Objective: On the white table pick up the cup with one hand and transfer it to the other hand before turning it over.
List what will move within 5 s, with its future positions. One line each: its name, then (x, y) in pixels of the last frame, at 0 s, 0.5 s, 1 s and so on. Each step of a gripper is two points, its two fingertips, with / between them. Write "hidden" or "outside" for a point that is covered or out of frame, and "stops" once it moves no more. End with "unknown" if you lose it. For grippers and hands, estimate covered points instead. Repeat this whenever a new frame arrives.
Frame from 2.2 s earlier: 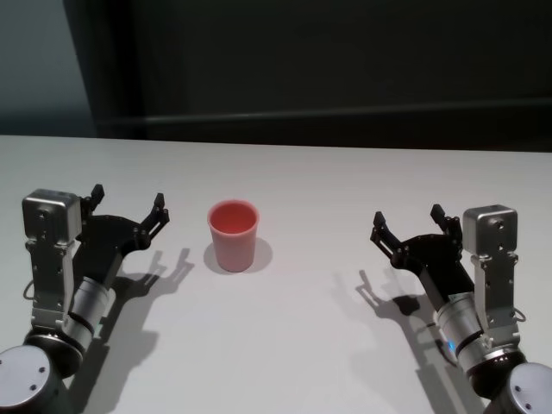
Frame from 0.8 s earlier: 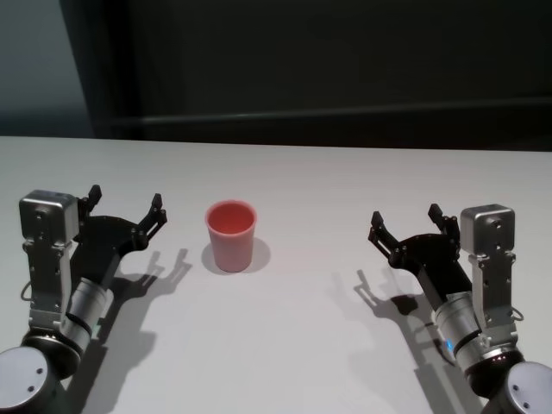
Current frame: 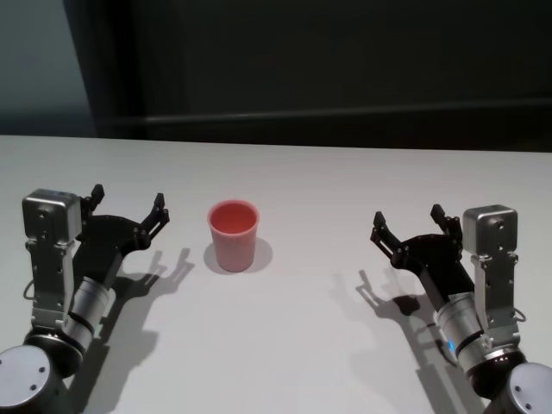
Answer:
robot's left gripper: (101, 189)/(157, 198) (101, 189)/(157, 198) (101, 189)/(157, 198) (101, 189)/(157, 198) (108, 186)/(163, 197) (116, 176)/(172, 197) (131, 159)/(183, 195) (162, 147)/(201, 198) (184, 148)/(206, 207) (190, 163)/(195, 222) (192, 178)/(185, 234)

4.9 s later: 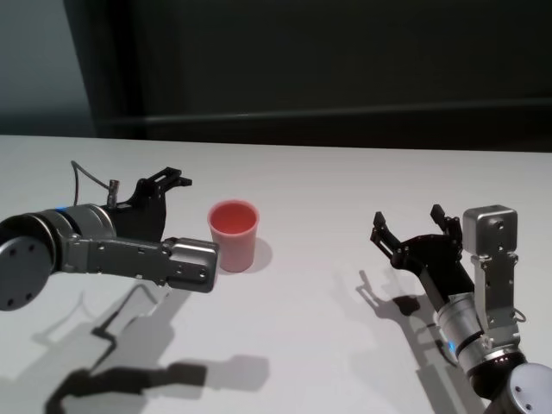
pink plastic cup: (233, 235) (233, 235) (233, 235) (233, 235) (234, 235) (234, 235) (235, 235) (234, 230) (242, 222) (252, 214) (247, 179)
robot's left gripper: (190, 175)/(185, 232) (208, 189)/(193, 242) (230, 201)/(207, 251) (237, 207)/(211, 254) (237, 205)/(208, 250) (237, 207)/(208, 249) (236, 213)/(214, 246) (229, 223)/(218, 240) (227, 230)/(224, 236) (239, 231)/(237, 235) (244, 206)/(244, 210)

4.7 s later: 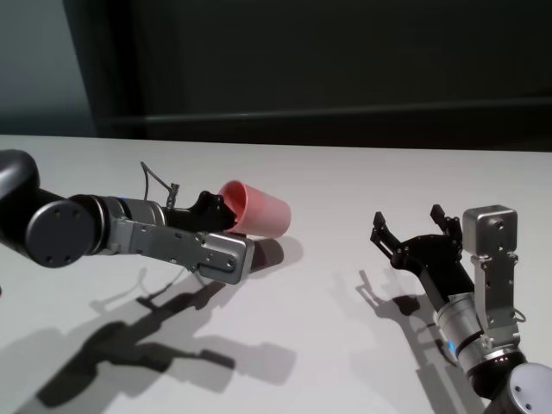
pink plastic cup: (254, 210) (242, 159) (256, 140) (275, 133) (292, 133) (300, 126) (309, 119) (319, 115) stops
robot's left gripper: (242, 226)/(241, 230) (243, 189)/(244, 193) (252, 157)/(254, 162) (275, 153)/(277, 158) (291, 153)/(293, 158) (295, 145)/(297, 150) (302, 138)/(304, 143) (316, 135)/(317, 140) stops
robot's right gripper: (379, 212)/(433, 207) (379, 212)/(433, 207) (379, 212)/(433, 207) (379, 212)/(433, 207) (379, 212)/(433, 207) (379, 212)/(433, 207) (379, 212)/(433, 207) (379, 212)/(433, 207) (379, 212)/(433, 207) (375, 210)/(428, 204) (366, 199)/(417, 196)

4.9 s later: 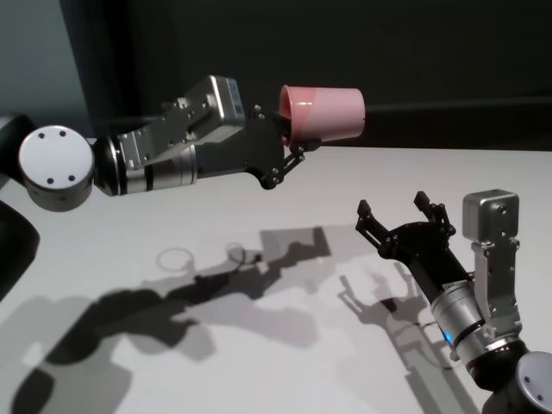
robot's right gripper: (367, 202)/(419, 197) (373, 187)/(413, 191) (387, 175)/(403, 187) (390, 164)/(391, 179) (391, 145)/(388, 162) (386, 128)/(380, 146) (379, 118)/(373, 137) (376, 114)/(369, 133) (373, 110)/(365, 129) (368, 106)/(360, 126) (366, 104)/(357, 124)

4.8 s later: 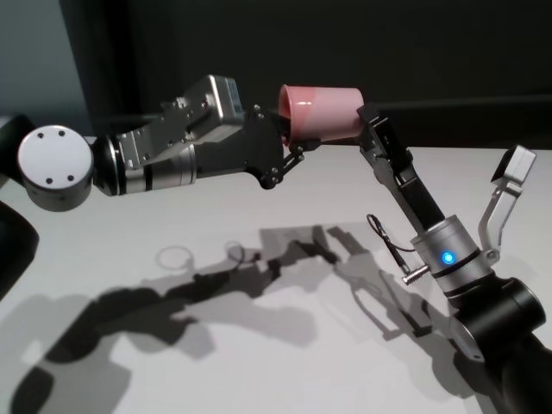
robot's right gripper: (366, 105)/(358, 125) (364, 104)/(356, 123) (360, 103)/(351, 122) (356, 97)/(346, 116) (352, 93)/(342, 112) (348, 93)/(338, 112) (347, 93)/(334, 112) (348, 92)/(334, 111) (348, 93)/(337, 108) stops

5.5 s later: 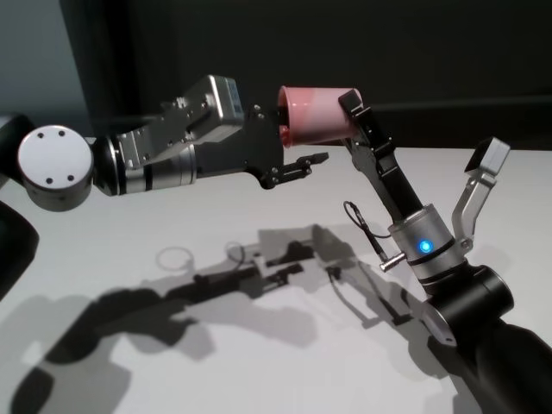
pink plastic cup: (320, 116) (323, 116) (323, 116) (317, 119) (317, 119) (317, 118) (317, 117) (319, 118) (319, 118) (319, 124) (320, 133)
robot's left gripper: (320, 123)/(327, 152) (317, 112)/(330, 163) (306, 114)/(321, 174) (267, 123)/(288, 180) (212, 107)/(246, 159) (158, 112)/(206, 151) (128, 146)/(179, 171) (134, 162)/(185, 180) (155, 158)/(205, 176) (163, 157)/(213, 175) (163, 156)/(213, 175)
robot's right gripper: (347, 94)/(337, 107) (347, 94)/(337, 107) (347, 94)/(337, 108) (347, 94)/(337, 108) (347, 94)/(337, 107) (347, 93)/(337, 107) (347, 93)/(337, 107) (347, 93)/(337, 107) (347, 93)/(337, 107) (347, 95)/(337, 109) (343, 106)/(338, 119)

